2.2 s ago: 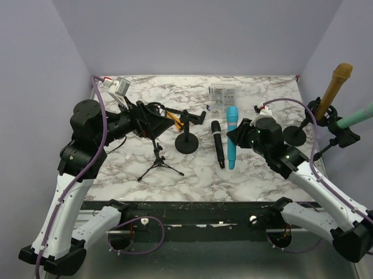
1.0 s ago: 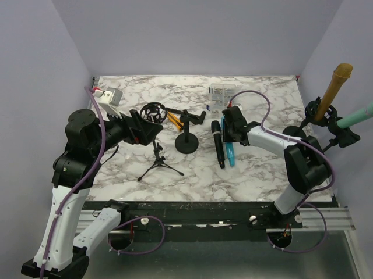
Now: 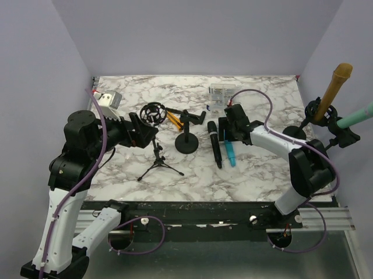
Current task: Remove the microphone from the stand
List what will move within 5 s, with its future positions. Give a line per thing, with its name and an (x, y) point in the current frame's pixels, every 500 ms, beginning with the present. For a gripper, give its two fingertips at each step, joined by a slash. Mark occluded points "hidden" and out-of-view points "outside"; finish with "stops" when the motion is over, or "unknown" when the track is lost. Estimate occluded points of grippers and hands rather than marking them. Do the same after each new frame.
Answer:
black tripod stand with shock mount: (157, 141) (157, 141) (156, 144) (155, 146) (155, 149) (151, 151) (150, 151) (150, 151) (151, 150) stops
robot's left gripper: (138, 124)/(157, 128) (135, 127)/(153, 129) (147, 128)/(160, 132) (156, 136)/(163, 141) (152, 139)/(168, 149) (136, 138)/(156, 147) (131, 143)/(152, 150) (128, 147)/(149, 154) (126, 150)/(147, 155) stops
robot's right gripper: (221, 137)/(235, 136) (216, 132)/(230, 132) (205, 152)/(214, 153) (182, 163)/(188, 166) (169, 154)/(175, 159) (159, 154)/(166, 159) (153, 156)/(159, 160) (157, 156)/(157, 156) (161, 152)/(163, 153) (159, 152)/(160, 153) (153, 145)/(167, 151)

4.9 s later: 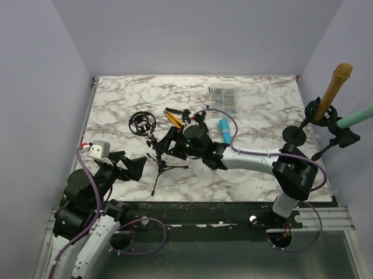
robot's right gripper: (154, 147)/(167, 152) (155, 150)/(171, 155) (158, 151)/(164, 153) (177, 167)/(177, 167) (162, 147)/(172, 154) (157, 153)/(165, 159) (159, 155)/(159, 156) (161, 155)/(162, 155) (166, 152)/(175, 158) (157, 154)/(163, 157) (158, 155)/(160, 156)

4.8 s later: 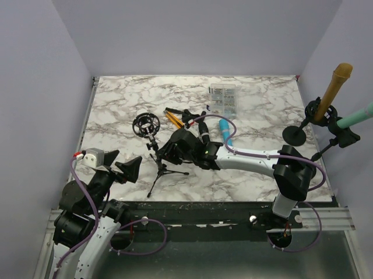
black tripod stand with shock mount: (154, 149) (154, 149) (154, 149) (154, 149) (154, 149) (152, 150) (152, 156) (154, 167) (157, 175) (159, 174) (160, 172)
robot's right gripper: (157, 154)/(161, 157) (158, 155)/(159, 156) (157, 152)/(159, 154) (161, 151)/(169, 156) (157, 155)/(161, 157) (158, 155)/(159, 156) (158, 152)/(160, 155) (157, 149)/(167, 156) (169, 155)/(185, 158) (180, 170)/(191, 166) (171, 174)/(174, 171)

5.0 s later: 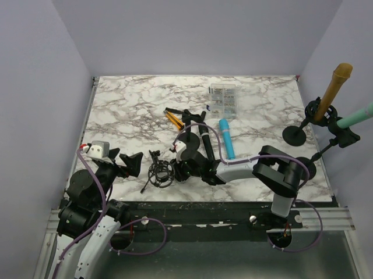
black tripod stand with shock mount: (160, 172) (137, 148) (115, 125) (111, 121) stops
black round-base stand with clip: (187, 134) (187, 134) (187, 134) (187, 134) (187, 134) (186, 133) (168, 141) (137, 153) (117, 153) stops
robot's left gripper: (120, 148)/(141, 152) (116, 149)/(138, 152) (111, 150)/(133, 152) (111, 150)/(133, 152) (116, 148)/(138, 150) (116, 148)/(138, 150) (115, 148)/(137, 150) (111, 149)/(133, 151) (101, 152)/(124, 151) (101, 152)/(124, 151) (105, 151)/(128, 151)
robot's right gripper: (171, 174)/(174, 171) (153, 155)/(153, 154) (128, 139)/(134, 136) (141, 146)/(155, 138) (177, 153)/(192, 147) (181, 137)/(192, 133) (178, 131)/(180, 130) (130, 155)/(132, 153) (110, 158)/(115, 153) (128, 164)/(143, 153) (192, 148)/(210, 143)

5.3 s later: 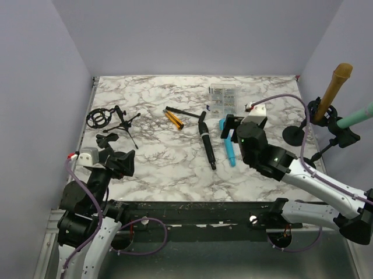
gold microphone: (333, 92) hidden hidden hidden hidden hidden (344, 69) (275, 78) (228, 127) (220, 142) (219, 143)
robot's left gripper: (111, 147)/(134, 150) (156, 117)/(173, 125) (167, 114)/(183, 130) (171, 120)/(186, 138) (167, 119)/(184, 137) (167, 118)/(184, 136) (167, 118)/(184, 136) (162, 117)/(181, 133) stops
robot's right gripper: (226, 121)/(247, 123) (266, 89)/(291, 96) (307, 85)/(331, 96) (325, 86)/(348, 98) (323, 90)/(336, 96) (329, 85)/(339, 90) (345, 58)/(357, 64) (264, 76)/(274, 78) (220, 128)/(228, 128) (214, 144)/(221, 143) (214, 144)/(221, 144)

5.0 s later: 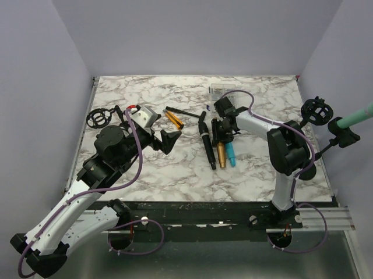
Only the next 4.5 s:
blue microphone: (227, 141) (230, 141) (235, 141) stops
black round-base stand with shock mount: (306, 122) (306, 122) (306, 122) (306, 122) (306, 122) (306, 122) (306, 123) (274, 92) (203, 122) (159, 137)
robot's left gripper: (162, 116)/(181, 131) (161, 115)/(180, 131) (161, 115)/(180, 131) (159, 115)/(179, 131) (160, 116)/(179, 132) (160, 116)/(179, 133) (161, 116)/(180, 132) (162, 116)/(181, 132) (155, 116)/(175, 130) (119, 133)/(141, 140)
robot's right gripper: (214, 144)/(221, 144) (212, 143)/(222, 143) (219, 121)/(231, 121) (272, 97)/(291, 102) (299, 96)/(320, 105) (301, 103)/(314, 109) (300, 100)/(303, 101) (271, 77)/(275, 78) (187, 110)/(190, 107) (152, 136)/(154, 132)

